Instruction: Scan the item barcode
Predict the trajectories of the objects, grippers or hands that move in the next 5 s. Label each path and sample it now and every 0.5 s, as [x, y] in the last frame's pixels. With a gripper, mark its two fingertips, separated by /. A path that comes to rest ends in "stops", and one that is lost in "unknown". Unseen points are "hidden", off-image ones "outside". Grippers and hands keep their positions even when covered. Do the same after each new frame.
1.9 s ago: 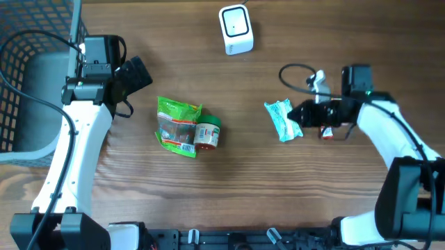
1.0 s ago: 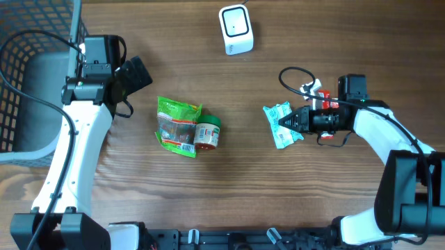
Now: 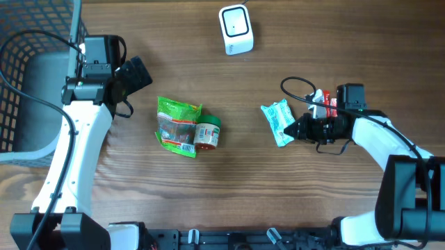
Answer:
light blue wipes packet: [280, 122] [281, 120] [282, 119] [281, 120] [282, 120] [281, 119] [277, 119] [277, 118] [271, 113] [268, 106] [281, 83]
right gripper: [284, 130]/[284, 133] [285, 124]/[286, 127] [284, 127]/[285, 129] [283, 130]/[284, 133] [293, 122]/[293, 127] [291, 124]/[291, 130] [274, 125]/[275, 129] [276, 104]/[278, 109] [282, 109]/[283, 112] [283, 106]/[283, 109] [295, 89]/[296, 92]

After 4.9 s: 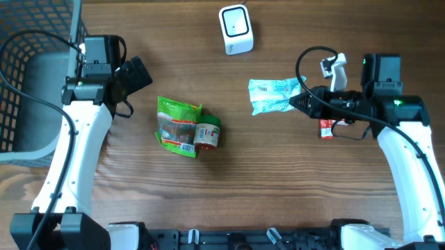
light blue wipes packet: [276, 95] [302, 36] [259, 8] hidden [250, 25] [274, 66] [298, 108] [307, 116] [312, 116] [317, 116] [317, 116]
right gripper: [289, 100]/[290, 103] [317, 44]/[318, 48] [259, 9]/[261, 13] [247, 8]/[251, 12] [252, 26]/[256, 29] [279, 64]/[283, 67] [305, 102]/[309, 105] [296, 109]/[299, 112] [277, 108]/[280, 112] [259, 106]/[261, 112] [222, 106]/[232, 110]

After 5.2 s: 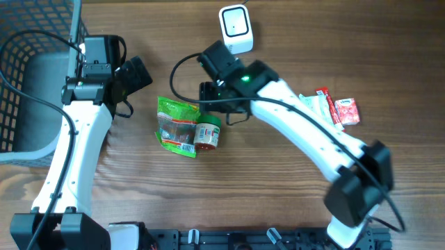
jar with green lid: [207, 133] [208, 133] [209, 133] [216, 129] [222, 127] [223, 128] [227, 130] [230, 132] [226, 129] [231, 127] [229, 126]
right gripper: [202, 106]/[217, 108] [198, 118]/[219, 121] [197, 126]/[222, 130] [203, 125]/[229, 126] [207, 126]/[235, 123] [207, 129]/[236, 125] [213, 128]/[242, 127] [217, 124]/[246, 129] [213, 124]/[240, 131] [220, 119]/[245, 124] [216, 116]/[241, 116]

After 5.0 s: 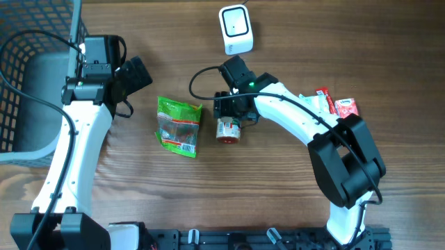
jar with green lid: [229, 126] [229, 127] [229, 127] [229, 128] [230, 126] [230, 123] [232, 118] [241, 99] [246, 97] [248, 106] [250, 114]
right gripper: [216, 115]/[242, 116] [209, 120]/[234, 119] [202, 126]/[226, 122] [197, 130]/[220, 125] [201, 128]/[223, 123] [204, 126]/[227, 120] [211, 121]/[233, 115] [228, 102]/[250, 97] [233, 97]/[262, 94] [230, 101]/[271, 100] [231, 106]/[274, 107]

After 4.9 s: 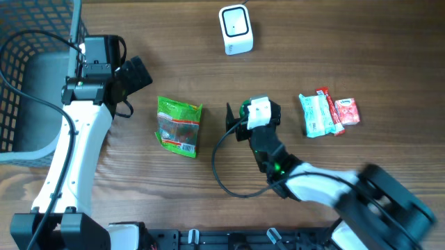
right gripper: [228, 104]/[277, 106] [241, 110]/[262, 112] [249, 98]/[257, 111] [243, 104]/[268, 100] [238, 112]/[267, 108] [239, 115]/[267, 111] [240, 118]/[267, 113] [240, 121]/[266, 117] [241, 123]/[266, 118] [243, 123]/[268, 117] [242, 78]/[248, 102]

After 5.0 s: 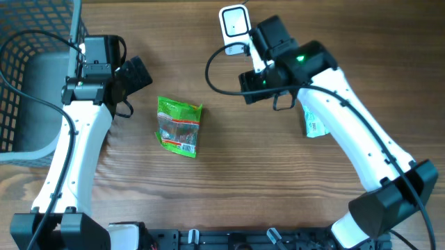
jar with green lid: hidden hidden hidden hidden hidden hidden [361, 81] [372, 111] stops
green snack bag: [178, 126] [178, 126] [178, 126] [178, 126] [178, 126] [178, 126] [178, 126] [178, 126] [178, 126] [178, 126] [196, 132]
left gripper: [138, 57]/[152, 81] [138, 57]/[152, 81] [138, 57]/[152, 81] [138, 57]/[152, 81] [138, 57]/[152, 81] [138, 57]/[152, 81] [138, 57]/[152, 81] [138, 57]/[151, 81] [137, 56]/[151, 80] [137, 55]/[151, 79] [172, 93]/[176, 109]
right gripper: [242, 78]/[248, 102] [233, 43]/[238, 66] [226, 14]/[229, 33] [222, 1]/[225, 18] [224, 2]/[227, 20] [272, 25]/[285, 38] [346, 80]/[372, 88] [331, 107]/[350, 119] [260, 110]/[272, 123] [189, 113]/[194, 126] [211, 104]/[217, 115]

